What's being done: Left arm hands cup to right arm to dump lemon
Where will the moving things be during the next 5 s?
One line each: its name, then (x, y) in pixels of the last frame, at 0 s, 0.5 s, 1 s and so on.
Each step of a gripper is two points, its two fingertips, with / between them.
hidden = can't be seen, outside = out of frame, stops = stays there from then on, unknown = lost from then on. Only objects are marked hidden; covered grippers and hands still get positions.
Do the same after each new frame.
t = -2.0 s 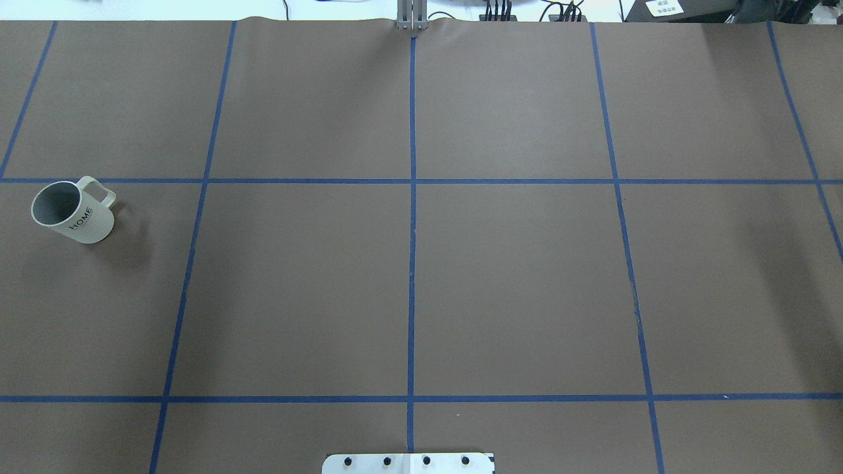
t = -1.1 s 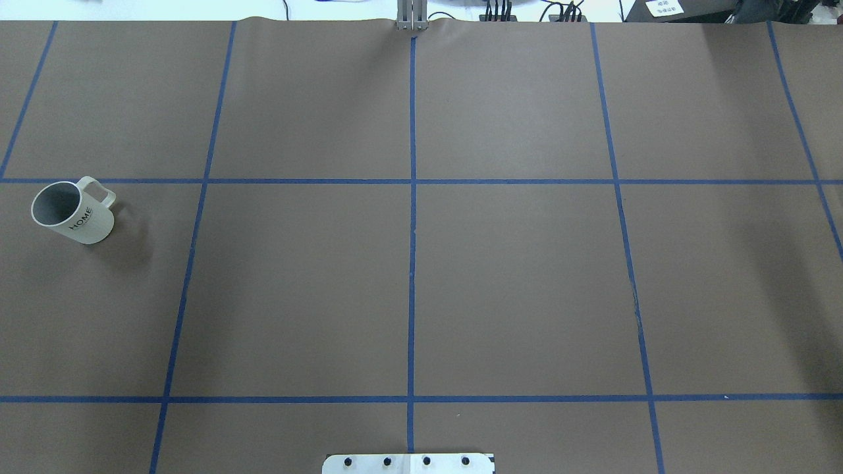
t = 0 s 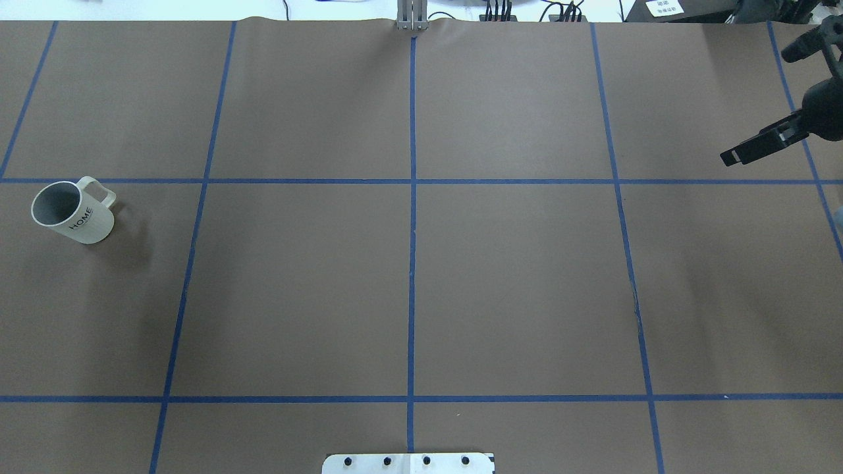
white mug: (75, 211) (75, 211) (74, 210) (77, 203) (106, 170) (160, 125) (242, 101) (309, 101) (349, 101) (374, 113) (395, 134)
robot's left gripper: outside (3, 190)/(51, 194) (28, 197)/(54, 199) (40, 200)/(42, 200) (57, 175)/(59, 175) (116, 124)/(118, 123) (207, 102)/(209, 101) (282, 107)/(283, 105) (316, 105)/(317, 103) (337, 120)/(338, 119) (361, 144)/(363, 142)
robot's right gripper: (719, 164)/(757, 142) (701, 168)/(738, 147) (698, 171)/(734, 149) (695, 170)/(731, 147) (660, 149)/(699, 124) (565, 149)/(603, 119) (489, 134)/(527, 100) (427, 149)/(468, 110) (388, 171)/(435, 131) stops

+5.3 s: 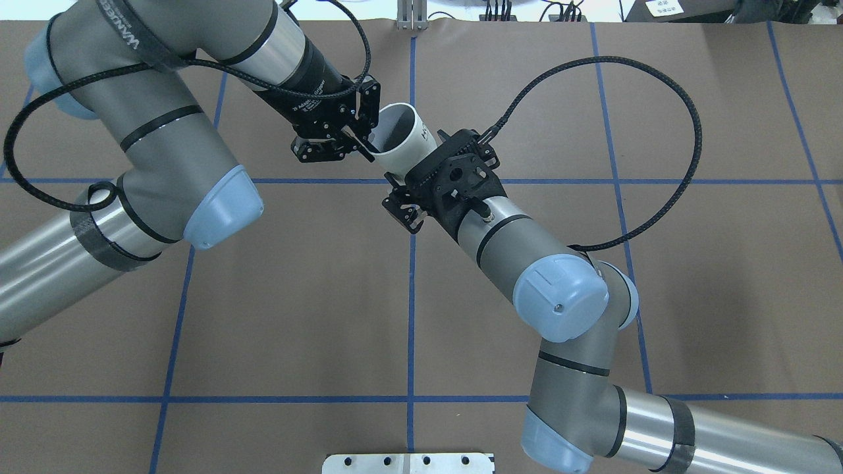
white mug: (406, 144) (414, 148) (418, 151) (420, 153) (434, 146) (458, 132) (482, 118) (536, 99) (625, 72) (714, 46) hidden
robot's left gripper: (372, 154)/(373, 152) (383, 165)/(385, 163) (385, 167)/(387, 166) (374, 163)/(391, 148) (273, 108)/(324, 61) (162, 77)/(211, 44) (39, 63)/(91, 61) outside outside outside outside
robot's right gripper: (387, 176)/(435, 138) (388, 176)/(436, 138) (391, 177)/(435, 142) (397, 181)/(439, 146) (410, 187)/(449, 151) (441, 179)/(480, 143) (468, 158)/(506, 121) (507, 144)/(542, 105) (550, 136)/(586, 97) (673, 94)/(713, 62) (788, 102)/(830, 80)

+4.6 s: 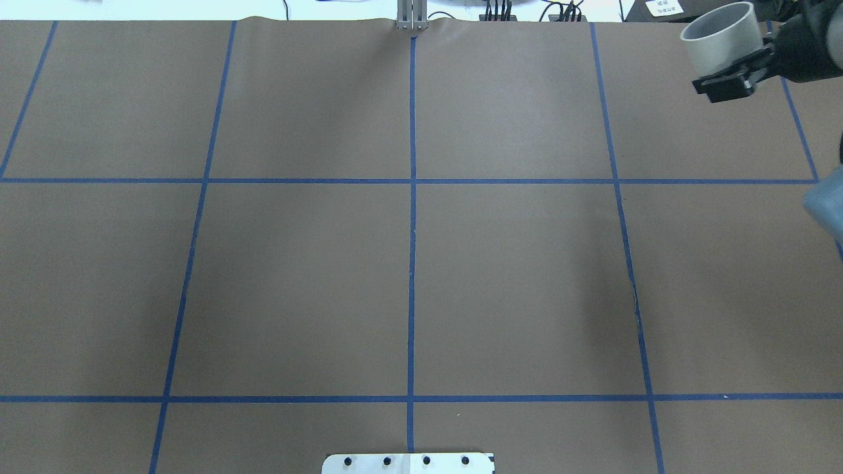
robot's right gripper: (689, 93)/(730, 62) (796, 104)/(837, 83) outside outside outside outside outside outside outside outside outside

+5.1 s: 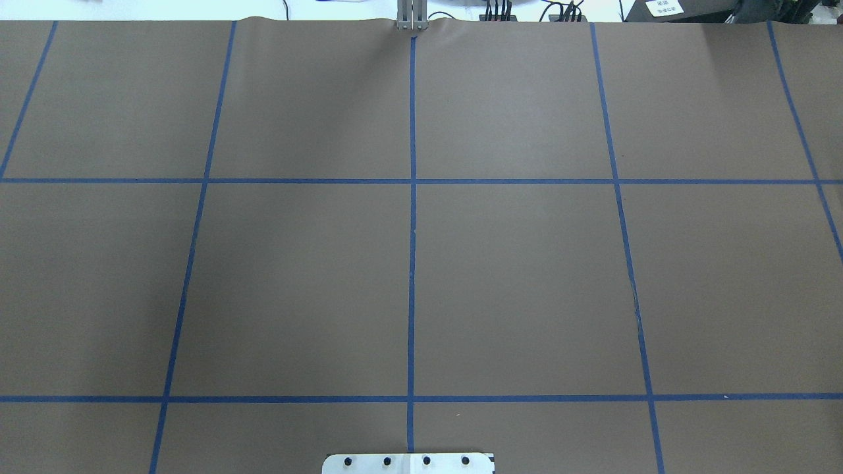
white mug: hidden hidden hidden hidden hidden hidden (809, 98) (746, 55) (705, 37) (647, 37) (602, 47)
robot's left gripper: outside outside outside outside outside outside outside/(47, 95) (87, 107)/(135, 94) (119, 116)/(168, 104) (127, 123)/(176, 111) (116, 137)/(169, 123)
robot's right gripper: outside outside outside outside outside outside (779, 123)/(799, 114) (702, 83)/(727, 65) (665, 67)/(693, 49) (629, 59)/(659, 40) (555, 86)/(590, 63)

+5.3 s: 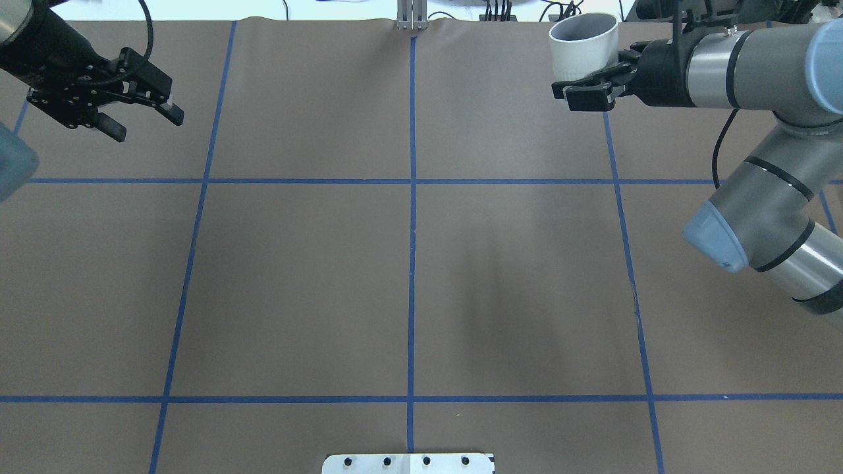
white mug: (584, 54) (557, 76) (498, 93) (435, 109) (405, 117) (402, 116) (402, 116) (403, 118) (404, 121) (406, 125) (401, 120)
robot's left gripper: (128, 135)/(181, 120) (182, 138)/(236, 124) (241, 129)/(295, 110) (274, 127)/(330, 103) (310, 118)/(365, 87) (334, 132)/(386, 103) (359, 134)/(387, 119) (370, 131)/(379, 126) (370, 131)/(374, 128) stops
robot's right gripper: (552, 92)/(587, 69) (531, 110)/(569, 85) (461, 131)/(504, 105) (402, 148)/(446, 120) (388, 150)/(435, 124) (384, 148)/(431, 123) (384, 148)/(431, 123) (385, 148)/(432, 123) (384, 149)/(435, 122) (384, 160)/(438, 130) (384, 189)/(440, 157)

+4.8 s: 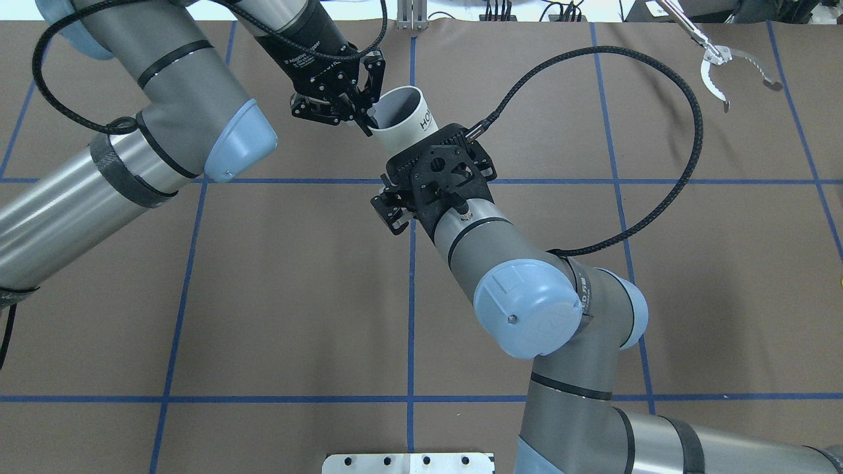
white mug: (407, 128) (383, 101) (316, 85) (233, 114) (187, 146) (141, 177) (96, 208) stops
lemon slice: hidden hidden hidden (829, 264) (756, 198) (683, 132) (611, 68) (610, 64) (608, 59) stops
metal reacher tool: (706, 46) (730, 115) (762, 132) (755, 127) (701, 99) (646, 70) (595, 42) (671, 51) (747, 59) (783, 64) (777, 66)
robot's left gripper: (371, 129)/(374, 128) (348, 97)/(350, 96) (287, 73)/(289, 72) (183, 116)/(186, 115) (89, 169)/(92, 169) (65, 194)/(68, 194) (56, 195)/(70, 196) outside outside outside outside
robot's right gripper: (384, 179)/(439, 148) (389, 193)/(447, 159) (443, 156)/(498, 127) (528, 129)/(581, 108) (616, 118)/(667, 103) (696, 109)/(747, 90) (725, 112)/(776, 94) (793, 107)/(842, 89) outside outside outside

